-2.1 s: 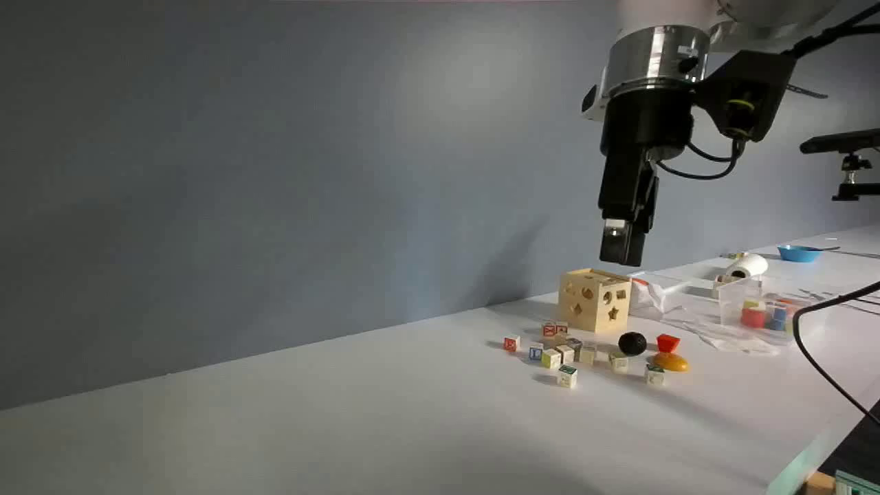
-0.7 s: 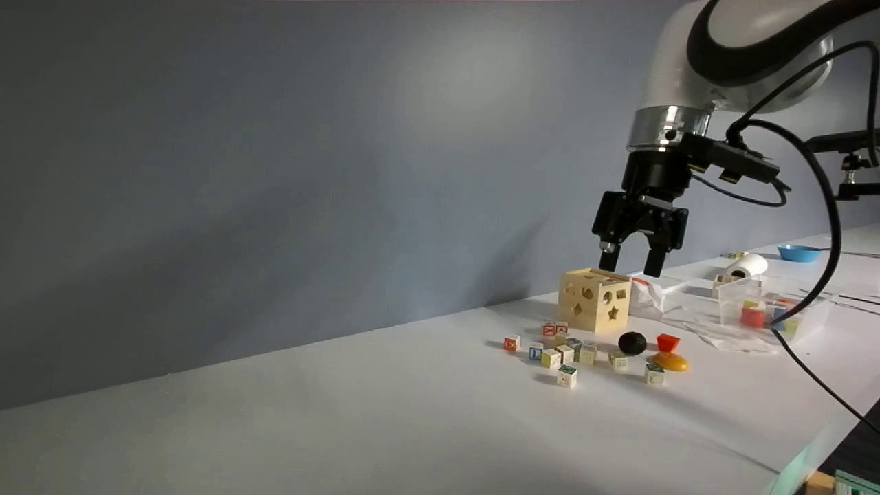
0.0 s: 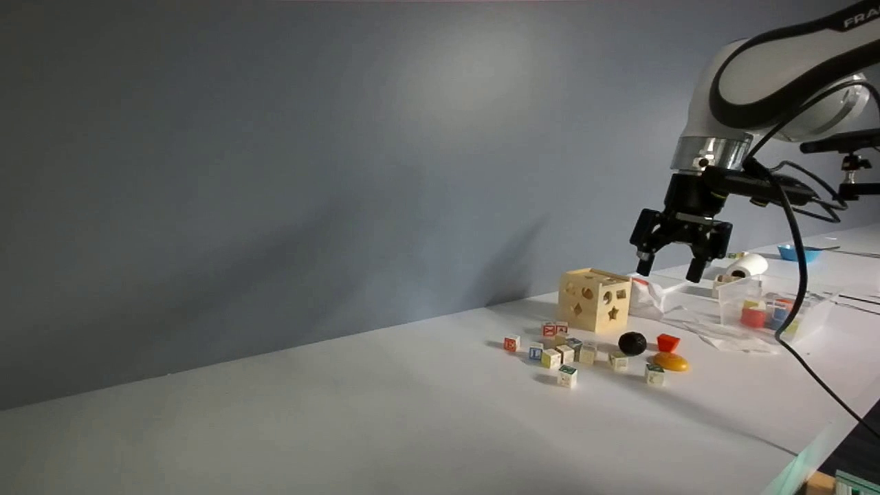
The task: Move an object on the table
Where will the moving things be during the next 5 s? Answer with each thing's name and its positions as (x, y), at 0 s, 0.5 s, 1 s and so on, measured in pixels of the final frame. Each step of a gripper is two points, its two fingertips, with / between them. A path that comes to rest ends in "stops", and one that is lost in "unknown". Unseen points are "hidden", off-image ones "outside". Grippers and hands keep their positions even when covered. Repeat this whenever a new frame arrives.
gripper: (691, 280)/(645, 274) (713, 283)/(665, 275) (732, 315)/(682, 308) (732, 322)/(682, 316) (715, 323)/(669, 319) (717, 338)/(675, 337) (707, 344)/(668, 345) (698, 351)/(662, 353) (693, 356)/(657, 358) stops

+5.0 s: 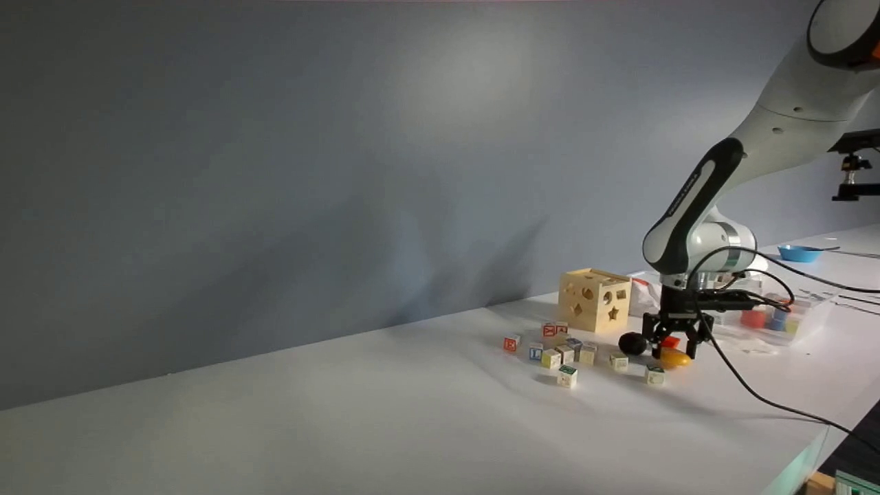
orange oval toy: (674, 357) (690, 328) (696, 316) (691, 318) (686, 326) (682, 328) (676, 330) (669, 336) stops
gripper: (688, 357)/(658, 357) (708, 330)/(674, 326) (715, 320)/(679, 314) (708, 320)/(674, 315) (703, 329)/(669, 326) (701, 329)/(668, 326) (692, 330)/(660, 328) (687, 337)/(654, 335) (689, 336)/(652, 334) stops

